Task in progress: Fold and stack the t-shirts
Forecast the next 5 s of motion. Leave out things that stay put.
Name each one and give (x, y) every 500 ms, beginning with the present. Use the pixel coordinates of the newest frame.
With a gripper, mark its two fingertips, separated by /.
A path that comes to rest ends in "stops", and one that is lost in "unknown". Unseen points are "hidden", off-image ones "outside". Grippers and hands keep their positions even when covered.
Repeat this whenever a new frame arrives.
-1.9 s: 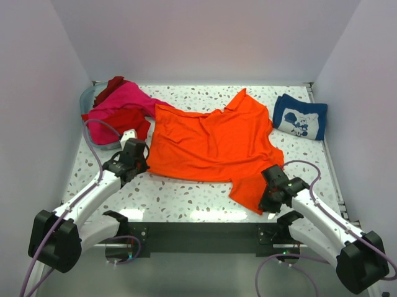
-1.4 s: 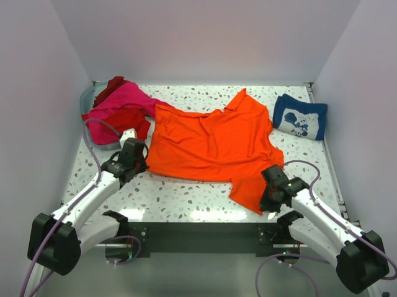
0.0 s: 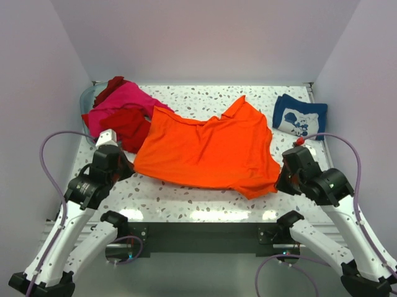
orange t-shirt: (212, 150) (212, 149) (212, 145) (211, 143) (211, 140) (211, 140) (211, 140) (212, 141) stops
robot's left gripper: (133, 165)/(133, 165) (141, 162)/(141, 162) (140, 145)/(140, 145) (141, 137)/(141, 137) (135, 120)/(154, 116) (149, 151)/(169, 148) (150, 157)/(170, 154) (150, 157)/(170, 153) (149, 159)/(168, 155) (147, 163)/(166, 160) (150, 154)/(169, 151)
robot's right gripper: (276, 184)/(276, 184) (264, 162)/(264, 162) (258, 141)/(258, 141) (257, 136)/(257, 136) (253, 121)/(270, 122) (264, 159)/(280, 162) (266, 160)/(278, 162) (272, 166)/(273, 166) (284, 164)/(284, 164) (288, 166)/(296, 166) (251, 161)/(262, 163)

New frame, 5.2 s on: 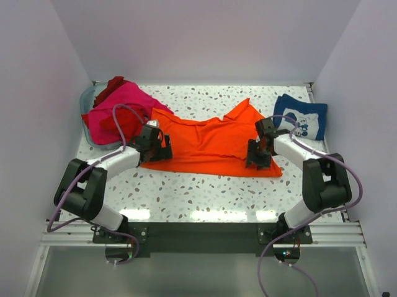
orange t-shirt: (213, 144) (219, 147) (218, 153) stops
robot's left gripper: (151, 158)/(170, 155) (154, 167)/(173, 165) (150, 179)/(171, 175) (152, 171)/(173, 168) (152, 172)/(173, 169) (152, 172)/(172, 169) stops
robot's right gripper: (247, 166)/(257, 168) (260, 171)/(272, 175) (264, 165)/(279, 170) (249, 161)/(259, 164) (248, 162)/(254, 164) (249, 164)/(250, 164) (241, 149)/(243, 150) (236, 138)/(246, 140) (236, 145)/(247, 147) (235, 149)/(244, 151) (234, 145)/(235, 145)

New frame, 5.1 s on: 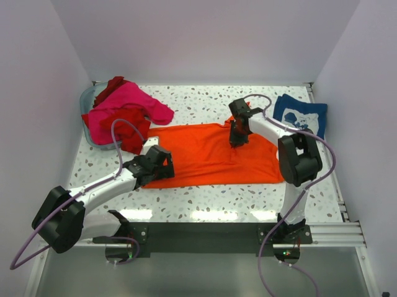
orange t-shirt: (218, 153) (218, 153) (218, 153) (218, 154) (217, 160) (217, 168) (216, 173) (216, 173) (222, 175) stops
robot's left gripper: (150, 174)/(171, 171) (150, 174)/(171, 172) (157, 161)/(178, 160) (161, 165)/(181, 165) (159, 169)/(178, 168) (158, 179)/(178, 177) (158, 170)/(179, 169) (157, 173)/(178, 173) (163, 174)/(183, 176) (161, 156)/(182, 155) (153, 145)/(171, 143)
robot's right gripper: (233, 146)/(234, 146) (226, 144)/(242, 146) (242, 148)/(259, 153) (242, 157)/(258, 164) (243, 168)/(259, 176) (245, 178)/(261, 186) (248, 165)/(266, 173) (246, 168)/(263, 176) (255, 169)/(271, 179) (257, 170)/(274, 179) (256, 161)/(273, 169)

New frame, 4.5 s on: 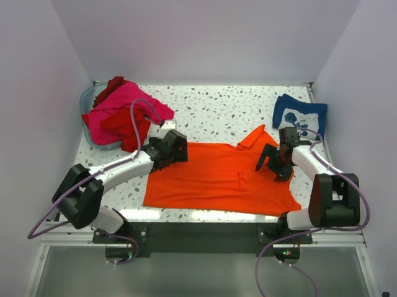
robot's left gripper: (161, 156)/(182, 155) (153, 145)/(171, 143) (149, 143)/(162, 141) (150, 142)/(157, 141) (153, 142)/(155, 142) stops
robot's right gripper: (257, 170)/(274, 179) (256, 161)/(273, 169) (256, 162)/(274, 170) (256, 165)/(273, 173) (255, 158)/(273, 166) (256, 131)/(271, 138) (256, 125)/(267, 131) (257, 126)/(265, 130) (257, 126)/(262, 128) (258, 128)/(258, 128) (259, 124)/(259, 124)

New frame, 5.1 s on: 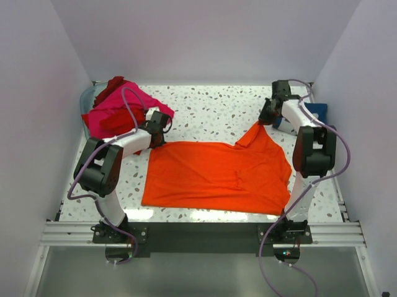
orange t-shirt: (222, 175) (222, 176) (221, 178) (221, 183) (222, 185) stops
robot's left gripper: (155, 143)/(156, 143) (155, 142)/(155, 142) (153, 145)/(153, 145) (151, 151)/(151, 151) (148, 155)/(149, 155) (145, 164)/(148, 163) (136, 164)/(155, 159) (139, 164)/(158, 160) (142, 169)/(157, 166) (148, 169)/(157, 167) (152, 167)/(152, 167)
robot's right gripper: (260, 123)/(260, 123) (266, 136)/(266, 136) (274, 149)/(274, 149) (278, 165)/(278, 165) (279, 172)/(279, 172) (280, 177)/(280, 177) (271, 167)/(283, 172) (269, 157)/(280, 162) (274, 160)/(286, 167) (271, 161)/(282, 168) (273, 163)/(278, 166)

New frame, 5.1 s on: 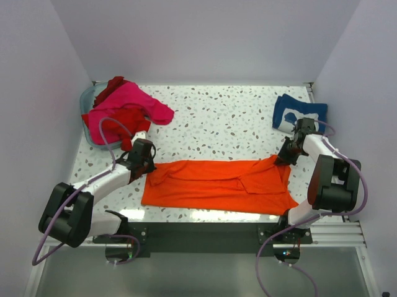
robot's left gripper: (151, 166)/(151, 166) (149, 159)/(149, 159) (143, 154)/(156, 151) (146, 170)/(158, 168) (151, 171)/(155, 170) (153, 169)/(154, 169) (152, 167)/(152, 167) (151, 164)/(151, 164) (149, 164)/(152, 163) (148, 167)/(152, 166) (152, 167)/(152, 167)
robot's right gripper: (275, 163)/(276, 163) (281, 160)/(281, 160) (279, 153)/(291, 160) (275, 164)/(288, 171) (273, 169)/(285, 177) (276, 177)/(281, 181) (279, 180)/(279, 180) (284, 176)/(284, 176) stops

